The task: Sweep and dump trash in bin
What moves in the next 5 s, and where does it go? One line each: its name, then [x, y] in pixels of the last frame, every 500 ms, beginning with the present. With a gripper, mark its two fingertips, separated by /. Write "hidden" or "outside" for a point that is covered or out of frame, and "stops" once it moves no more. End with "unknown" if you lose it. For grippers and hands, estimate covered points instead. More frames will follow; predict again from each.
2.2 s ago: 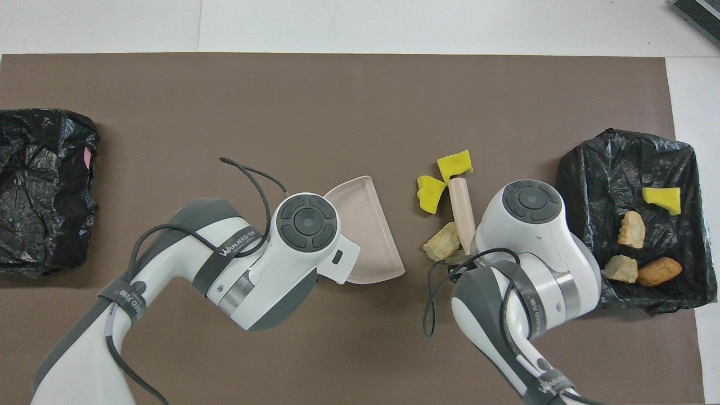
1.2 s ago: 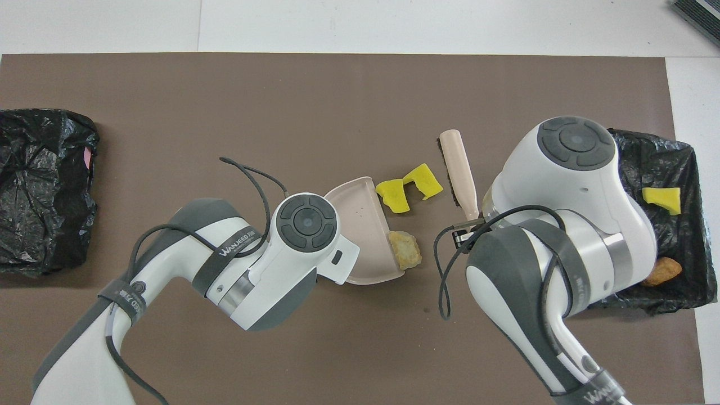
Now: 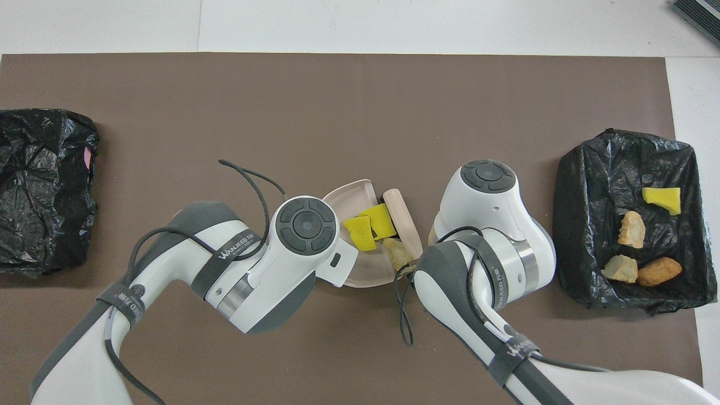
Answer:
beige dustpan: [345, 240] [345, 240] [343, 240] [342, 239] [341, 239] [314, 230] [278, 217] [182, 200] [71, 186] [14, 184] [0, 187]
beige hand brush: [415, 251] [405, 254] [415, 237] [411, 261] [405, 287] [442, 268] [468, 256] [453, 261] [415, 278] [370, 303] [355, 314]
yellow sponge piece: [360, 233] [350, 234] [346, 231] [344, 231] [342, 232] [315, 223] [280, 211] [184, 196] [71, 184] [17, 183] hidden
yellow sponge piece: [379, 220] [367, 223] [363, 220] [362, 220] [361, 220] [337, 213] [304, 202] [209, 184] [98, 169] [32, 169] [0, 172]
bread chunk: [398, 254] [386, 258] [388, 246] [379, 250] [369, 255] [340, 250] [304, 241] [213, 225] [107, 211] [43, 211] [10, 211]
robot's left gripper: [296, 259]/[292, 245] [294, 259]/[290, 245] [293, 258]/[288, 244] [291, 255]/[287, 241] [289, 255]/[287, 240] [267, 243]/[266, 228] [184, 214]/[184, 198] [76, 211]/[75, 195] outside outside outside
robot's right gripper: [434, 290]/[423, 294] [409, 286]/[396, 286] [456, 289]/[442, 289] [454, 329]/[442, 331] [413, 332]/[401, 332] [457, 314]/[444, 314] [478, 305]/[464, 303] [477, 306]/[463, 305] [410, 331]/[396, 330] [369, 353]/[356, 352] [359, 361]/[347, 360]

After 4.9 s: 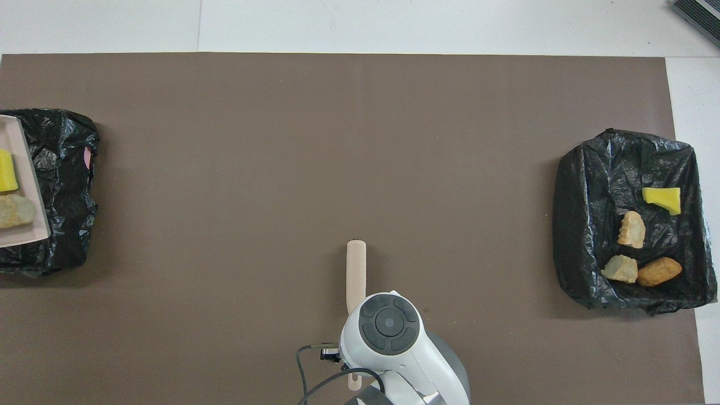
beige dustpan: [0, 187] hidden hidden hidden hidden hidden [88, 148] [171, 148] [267, 146] [326, 136] [341, 147]
yellow sponge piece: [0, 172] hidden [2, 195] [1, 196] [1, 197] [1, 197] [1, 197] hidden hidden [1, 197] [1, 197]
bread chunk: [10, 211] hidden [25, 240] stops
robot's left gripper: outside outside outside outside outside outside [24, 175]/[14, 159] [174, 186]/[160, 176] [277, 177]/[262, 175] [329, 181]/[314, 180] [345, 193]/[331, 191]
robot's right gripper: [359, 361]/[347, 360] [356, 363]/[344, 363] [365, 360]/[331, 359] [400, 325]/[354, 321] [476, 260]/[427, 253] [579, 207]/[523, 203] [635, 199]/[570, 191] [634, 196]/[572, 186] [655, 195]/[593, 181] [662, 194]/[601, 182] [670, 205]/[606, 199]

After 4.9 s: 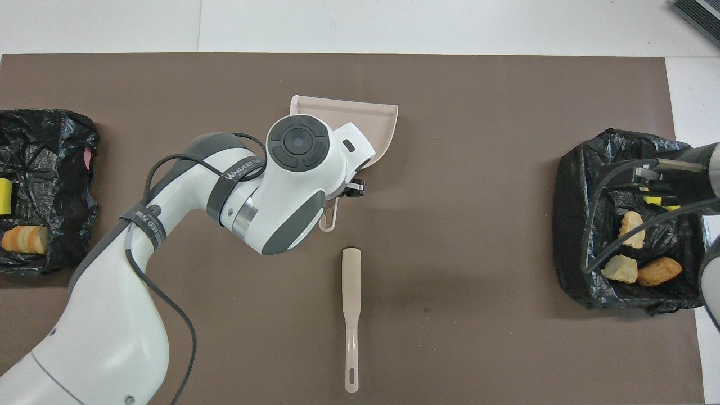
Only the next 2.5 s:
beige dustpan: [341, 146] [347, 153] [351, 158] stops
robot's left gripper: [344, 194]/[331, 191] [355, 187]/[314, 182] [296, 178]/[250, 176] [184, 183]/[129, 177] [79, 201]/[15, 192] [40, 204]/outside
robot's right gripper: [668, 204]/[605, 197] [689, 202]/[624, 198] stops

